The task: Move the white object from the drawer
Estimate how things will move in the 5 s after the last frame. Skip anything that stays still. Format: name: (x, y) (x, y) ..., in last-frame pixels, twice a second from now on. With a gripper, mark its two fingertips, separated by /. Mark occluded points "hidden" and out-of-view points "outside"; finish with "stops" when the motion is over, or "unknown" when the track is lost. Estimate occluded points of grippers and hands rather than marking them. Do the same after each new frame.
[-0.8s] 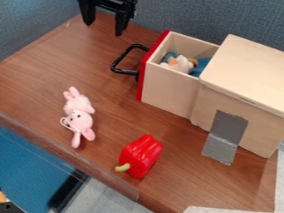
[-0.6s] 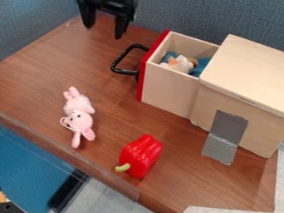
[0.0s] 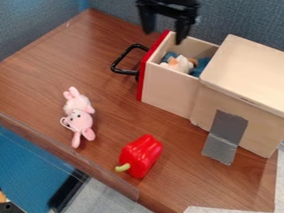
white plush toy: (179, 66) (179, 66) (178, 66) (179, 66) (179, 66) (178, 66) (177, 65) (174, 64) (173, 63) hidden (87, 19)
black robot gripper: (148, 34)/(178, 44) (162, 40)/(192, 51) (150, 50)/(180, 59) (157, 48)/(187, 56) (167, 43)/(198, 52) (160, 57)/(189, 65) (160, 68)/(188, 77) (162, 67)/(180, 73) (163, 67)/(175, 71) outside (79, 24)/(89, 26)

